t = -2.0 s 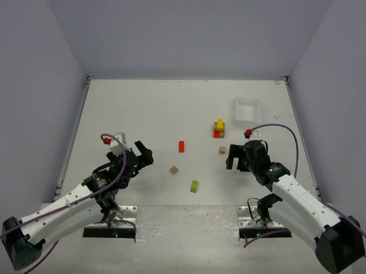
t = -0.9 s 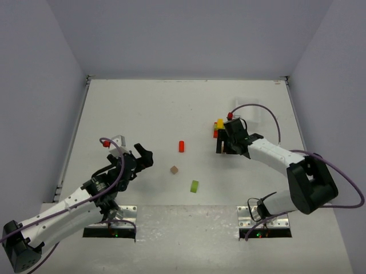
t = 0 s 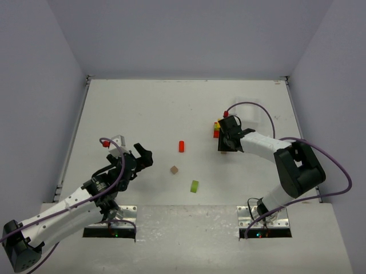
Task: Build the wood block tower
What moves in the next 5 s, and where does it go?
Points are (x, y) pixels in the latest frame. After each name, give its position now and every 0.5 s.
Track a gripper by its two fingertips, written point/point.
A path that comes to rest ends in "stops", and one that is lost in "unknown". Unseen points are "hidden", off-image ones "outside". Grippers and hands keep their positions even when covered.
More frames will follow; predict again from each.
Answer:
robot's right gripper: (220, 148)/(226, 149) (222, 149)/(226, 149) (224, 130)/(227, 130) (216, 117)/(220, 117) (218, 119)/(221, 119) (219, 118)/(222, 119) (219, 119)/(222, 120) (220, 120)/(223, 120) (219, 120)/(223, 120) stops

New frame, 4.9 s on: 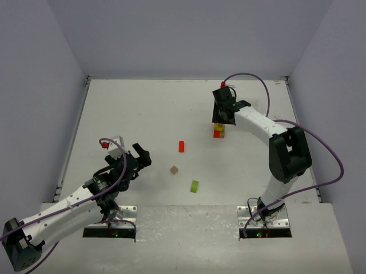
robot's left gripper: (129, 160)/(148, 153) (129, 160)/(148, 153) (129, 160)/(148, 153) (136, 161)/(155, 157) (136, 164)/(154, 158) (135, 166)/(152, 160) (133, 165)/(151, 159) (132, 164)/(150, 157) (133, 159)/(151, 153) (130, 158)/(149, 152) (130, 158)/(148, 151)
robot's right gripper: (217, 119)/(225, 120) (212, 118)/(230, 122) (212, 121)/(231, 122) (207, 146)/(225, 141) (183, 179)/(196, 165) (169, 175)/(180, 163) (170, 170)/(173, 167) (182, 150)/(185, 148) (220, 118)/(224, 118) stops

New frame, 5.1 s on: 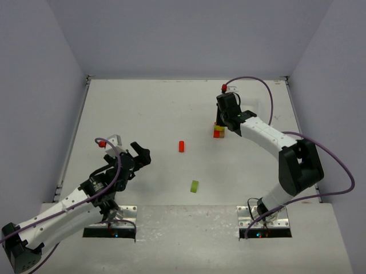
robot's right gripper: (219, 119)/(223, 119) (220, 118)/(224, 119) (219, 118)/(223, 119) (220, 119)/(223, 120) (219, 119)/(223, 120) (219, 119)/(224, 120) (217, 119)/(225, 121) (211, 119)/(230, 122) (218, 123)/(237, 124) (221, 128)/(240, 128) (223, 124)/(242, 125)

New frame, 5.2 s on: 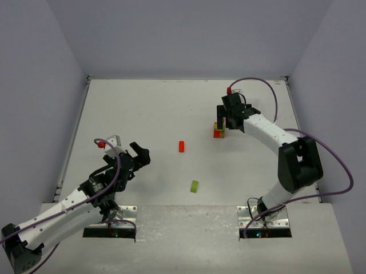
robot's left gripper: (130, 158)/(147, 151) (130, 158)/(148, 152) (130, 158)/(148, 152) (129, 158)/(148, 152) (129, 158)/(147, 151) (129, 158)/(147, 152) (129, 158)/(147, 152) (130, 158)/(148, 152) (144, 157)/(163, 156) (172, 142)/(190, 145) (182, 145)/(184, 145)
robot's right gripper: (223, 124)/(242, 125) (222, 124)/(241, 124) (213, 125)/(231, 126) (207, 123)/(225, 124) (206, 123)/(224, 124) (206, 123)/(223, 124) (205, 124)/(223, 124) (212, 128)/(230, 129) (227, 159)/(245, 163) stops

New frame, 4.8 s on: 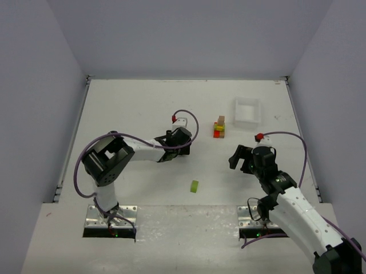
red cylinder block: hidden hidden (183, 165) (189, 169) (189, 169) (189, 169) (189, 169) hidden hidden hidden hidden
robot's left gripper: (177, 145)/(187, 147) (179, 147)/(182, 147) (188, 164)/(189, 167) (191, 170)/(191, 173) (191, 170)/(192, 173) (192, 168)/(192, 171) (190, 161)/(194, 179) (172, 147)/(186, 159) (152, 151)/(170, 154) (149, 151)/(168, 153) (149, 151)/(167, 153)
robot's right gripper: (229, 158)/(247, 163) (226, 159)/(243, 163) (210, 161)/(220, 160) (192, 171)/(201, 168) (190, 167)/(195, 166) (190, 167)/(193, 167) (191, 168)/(192, 167) (206, 130)/(210, 130) (224, 111)/(227, 110) stops

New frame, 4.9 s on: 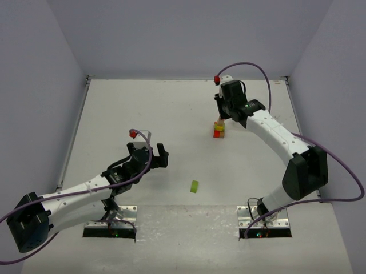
robot's left gripper: (149, 151)/(167, 153) (149, 151)/(167, 153) (148, 151)/(167, 153) (149, 151)/(167, 153) (148, 150)/(167, 152) (149, 150)/(167, 152) (149, 150)/(168, 152) (148, 150)/(167, 152) (144, 154)/(163, 153) (140, 156)/(158, 153) (139, 156)/(157, 153)
robot's right gripper: (221, 111)/(225, 111) (220, 112)/(224, 111) (220, 112)/(224, 111) (221, 111)/(224, 111) (221, 111)/(225, 111) (220, 112)/(225, 111) (217, 112)/(228, 110) (214, 113)/(234, 110) (213, 150)/(233, 146) (191, 186)/(211, 179) (182, 185)/(198, 183)

